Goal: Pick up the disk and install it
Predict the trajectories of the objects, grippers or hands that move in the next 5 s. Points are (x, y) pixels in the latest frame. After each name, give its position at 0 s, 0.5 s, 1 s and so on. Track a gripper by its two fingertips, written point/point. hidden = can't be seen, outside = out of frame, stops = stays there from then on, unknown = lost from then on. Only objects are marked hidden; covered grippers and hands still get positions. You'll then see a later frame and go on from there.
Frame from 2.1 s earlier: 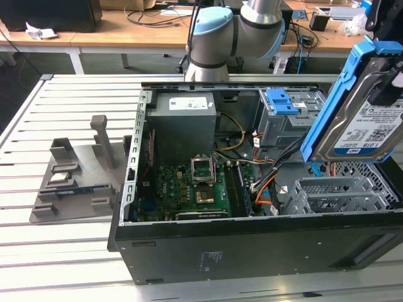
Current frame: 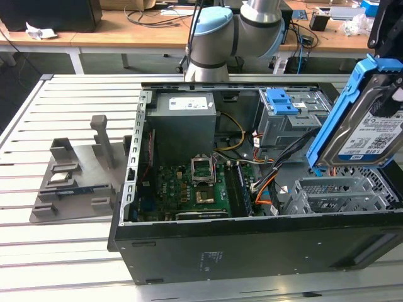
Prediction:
hard disk in blue caddy: (374, 115) (374, 118) (373, 121) (373, 124) (373, 127) (371, 130) (370, 132) (368, 134) (367, 137) (365, 140) (364, 142)
gripper: (374, 98)/(386, 113) (376, 98)/(388, 113) (376, 100)/(388, 115) (373, 108)/(384, 124) (372, 111)/(383, 126) (371, 113)/(382, 128) (369, 115)/(379, 130) (366, 118)/(377, 133) (365, 124)/(376, 139) (362, 128)/(373, 144) (362, 129)/(372, 144)

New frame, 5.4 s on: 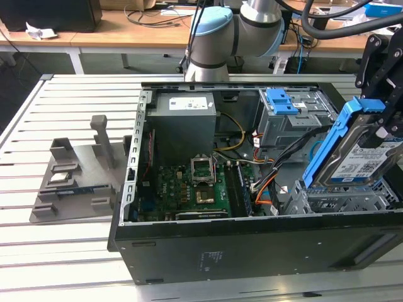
hard disk in blue caddy: (363, 145) (362, 146) (360, 148) (358, 151) (356, 153) (355, 156) (353, 158) (351, 161) (350, 163) (349, 164) (348, 166)
gripper: (362, 129)/(372, 144) (361, 130)/(372, 146) (360, 131)/(370, 147) (357, 135)/(367, 150) (355, 138)/(364, 153) (353, 140)/(362, 156) (352, 142)/(361, 158) (350, 145)/(359, 160) (349, 146)/(358, 161) (348, 148)/(357, 163) (346, 150)/(355, 165)

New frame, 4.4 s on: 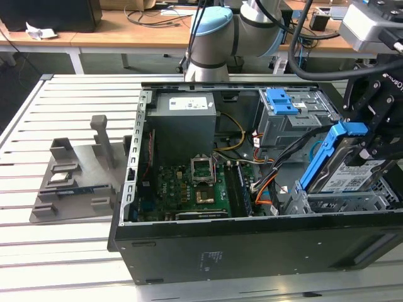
hard disk in blue caddy: (349, 164) (348, 166) (346, 168) (345, 171) (344, 173) (343, 174) (343, 174) (327, 198) (324, 203) stops
gripper: (348, 147)/(357, 163) (347, 150)/(355, 165) (345, 151)/(354, 167) (344, 154)/(352, 169) (342, 156)/(350, 171) (342, 157)/(350, 172) (341, 157)/(350, 173) (341, 155)/(351, 174) (342, 159)/(348, 171) (345, 165)/(345, 165) (345, 165)/(345, 165)

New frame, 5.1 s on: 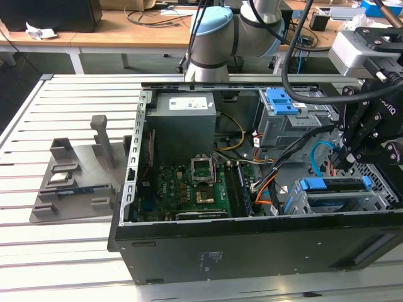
gripper: (345, 165)/(345, 165) (349, 165)/(349, 165) (359, 163)/(359, 163) (368, 158)/(368, 158) (367, 153)/(367, 153) (365, 151)/(366, 151) (365, 150)/(366, 151) (362, 146)/(368, 155) (359, 141)/(371, 159) (350, 137)/(361, 154) (347, 140)/(358, 157)

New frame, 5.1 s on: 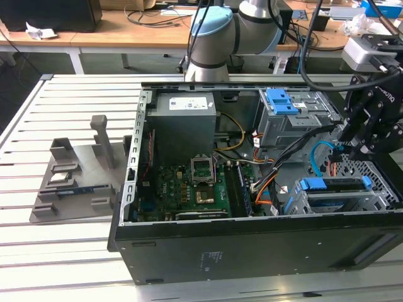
black power connector with colored wires: (348, 150) (348, 150) (349, 154) (350, 160) (351, 162) (352, 164) (353, 168) (354, 174) (352, 175) (351, 177) (350, 178)
gripper: (347, 141)/(358, 158) (348, 145)/(359, 162) (350, 148)/(361, 164) (355, 156)/(359, 161) (357, 160)/(360, 162) (358, 162)/(360, 165) (356, 161)/(358, 164) (360, 169)/(363, 173) (358, 171)/(360, 174) (356, 172)/(358, 175) (355, 173)/(357, 176)

